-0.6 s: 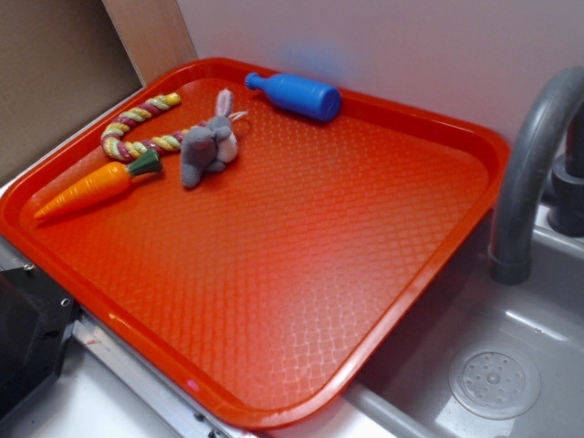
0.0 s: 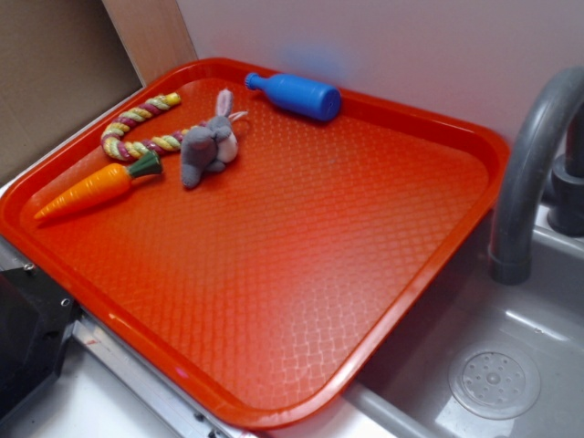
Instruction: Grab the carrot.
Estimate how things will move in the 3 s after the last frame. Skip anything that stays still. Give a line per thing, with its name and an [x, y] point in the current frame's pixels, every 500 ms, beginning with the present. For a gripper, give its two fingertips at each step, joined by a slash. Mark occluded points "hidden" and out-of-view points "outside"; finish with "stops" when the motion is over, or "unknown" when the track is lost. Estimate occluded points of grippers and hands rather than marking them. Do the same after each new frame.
orange toy carrot: [100, 186] [100, 186] [100, 186] [100, 187] [100, 189] [92, 174] [57, 83]
robot's right gripper: outside [14, 60]/[21, 96] [48, 106]/[61, 145] [79, 150]/[94, 190] [99, 181]/[108, 220] [95, 187]/[104, 214] [46, 86]/[76, 104]

